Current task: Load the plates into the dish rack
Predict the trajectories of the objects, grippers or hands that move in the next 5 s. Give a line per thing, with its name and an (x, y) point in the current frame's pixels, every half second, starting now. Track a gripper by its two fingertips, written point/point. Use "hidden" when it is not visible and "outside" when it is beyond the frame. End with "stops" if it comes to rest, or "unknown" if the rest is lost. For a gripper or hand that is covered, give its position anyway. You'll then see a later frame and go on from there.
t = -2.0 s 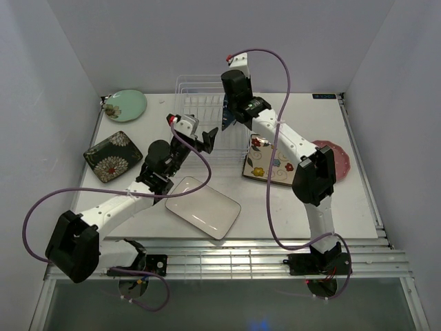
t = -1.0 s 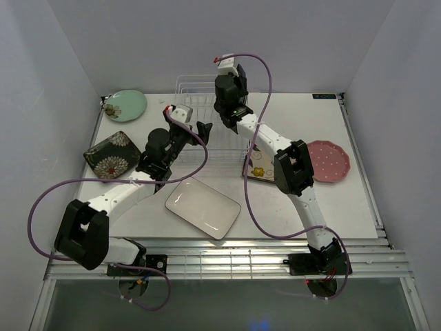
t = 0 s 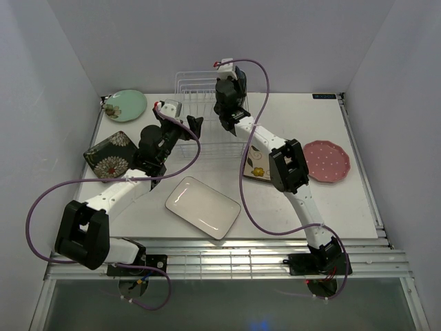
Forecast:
robot's left gripper: (180, 110)/(202, 117) (181, 110)/(202, 117) (182, 113)/(203, 120) (186, 125)/(205, 129) stops
robot's right gripper: (242, 79)/(243, 79) (240, 81)/(241, 81) (238, 84)/(239, 84) (238, 84)/(239, 84) (239, 83)/(240, 82) (233, 84)/(234, 84) (225, 89)/(230, 88) (217, 99)/(230, 97) (217, 99)/(230, 97) (223, 94)/(232, 93) (227, 91)/(233, 90)

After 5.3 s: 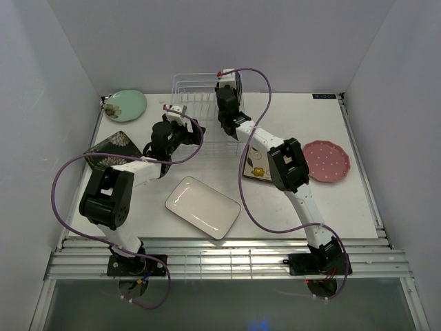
robot's left gripper: (185, 124)/(204, 128) (185, 124)/(204, 128) (185, 124)/(204, 128) (185, 122)/(203, 126) (184, 121)/(203, 125) (174, 114)/(194, 118) (171, 113)/(191, 115) (169, 114)/(189, 116) (173, 115)/(193, 118) (183, 117)/(202, 122) (197, 122)/(216, 131)
robot's right gripper: (229, 91)/(234, 90) (227, 90)/(233, 90) (217, 93)/(231, 92) (217, 99)/(231, 98) (226, 90)/(241, 89) (243, 100)/(256, 99) (240, 97)/(254, 96) (236, 107)/(249, 105) (249, 109)/(264, 109) (276, 143)/(289, 148) (302, 162)/(312, 174)

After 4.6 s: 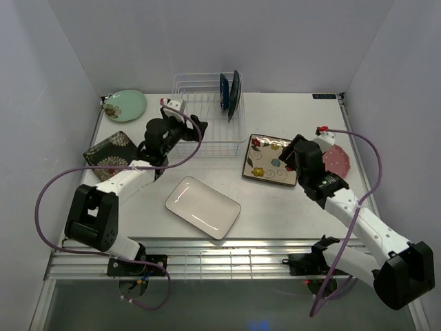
pink polka-dot plate: (325, 161) (325, 161) (325, 161) (325, 161) (325, 161) (322, 156) (317, 150) (319, 156) (317, 160) (313, 158) (310, 147)
robot's left gripper: (187, 116)/(206, 123) (199, 122)/(218, 132) (201, 124)/(219, 135) (202, 126)/(220, 138) (203, 125)/(221, 138) (204, 126)/(222, 138) (203, 127)/(221, 139) (206, 128)/(223, 141) (230, 152)/(240, 174) (237, 157)/(245, 181) (233, 153)/(244, 176)
robot's right gripper: (284, 149)/(297, 156) (306, 163)/(315, 175) (312, 169)/(315, 180) (314, 173)/(315, 187) (320, 174)/(319, 187) (318, 173)/(318, 182) (315, 165)/(315, 166) (324, 178)/(325, 178) (328, 181)/(329, 181) (320, 181)/(320, 182) (324, 169)/(325, 170)

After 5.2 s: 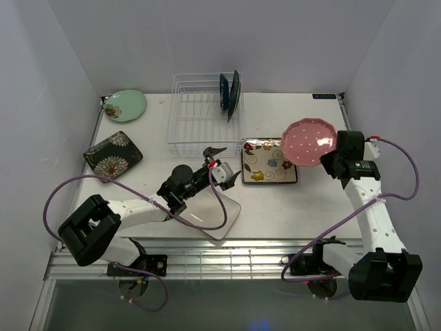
pink polka-dot plate: (309, 142) (282, 124) (251, 106) (229, 99) (215, 99) (209, 92) (212, 89) (216, 86) (217, 86) (217, 88) (217, 92)
robot's left gripper: (226, 148)/(240, 169) (173, 113)/(197, 120) (171, 115)/(193, 119) (167, 115)/(190, 118) (164, 115)/(187, 117) (164, 113)/(187, 116) (151, 110)/(173, 109) (151, 112)/(171, 109) (152, 113)/(171, 111) (157, 115)/(175, 112) (164, 116)/(181, 115)
robot's right gripper: (323, 161)/(323, 161) (304, 133)/(305, 134) (274, 115)/(275, 116) (251, 104)/(252, 104) (232, 102)/(233, 102) (229, 92)/(230, 93) (226, 91)/(227, 91) (229, 85)/(230, 85) (229, 85)/(229, 86) (227, 84)/(227, 84) (226, 88)/(226, 88)

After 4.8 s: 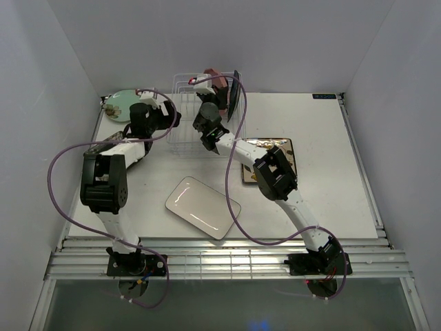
pink polka-dot plate: (217, 92) (218, 92) (218, 92) (217, 92) (213, 91) (212, 92) (212, 98) (212, 103) (213, 106) (212, 109) (209, 112)
robot's left gripper: (162, 116)/(179, 114) (168, 119)/(180, 119) (171, 120)/(183, 120) (157, 108)/(177, 109) (186, 113)/(206, 126) (199, 120)/(216, 137) (219, 126)/(234, 146) (222, 120)/(231, 131) (226, 122)/(229, 125) stops
robot's right gripper: (226, 87)/(227, 87) (227, 86)/(227, 86) (232, 84)/(232, 84) (230, 87)/(231, 87) (229, 86)/(230, 86) (236, 81)/(237, 81) (235, 90)/(236, 90) (233, 92)/(234, 92) (234, 93)/(235, 93) (232, 95)/(233, 95) (228, 88)/(233, 88)

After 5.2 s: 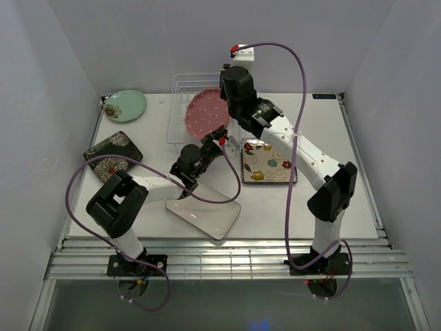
pink polka-dot plate: (208, 114) (210, 109) (207, 94) (193, 94) (201, 97) (201, 93) (203, 97) (208, 98) (212, 100) (215, 101) (218, 100)
robot's left gripper: (225, 126)/(227, 128) (225, 121)/(227, 124) (216, 98)/(219, 100) (198, 86)/(201, 86) (203, 86)/(205, 86) (200, 80)/(202, 79) (203, 82)/(205, 81) (208, 82)/(209, 81) (214, 87)/(215, 86) (215, 88)/(216, 87) (219, 83)/(221, 82)
robot's right gripper: (227, 81)/(233, 81) (228, 90)/(252, 92) (256, 109)/(282, 112) (262, 122)/(286, 126) (259, 125)/(283, 129) (262, 130)/(285, 134) (266, 133)/(288, 137) (267, 133)/(290, 137) (267, 133)/(290, 138) (267, 135)/(289, 139) (261, 135)/(284, 139)

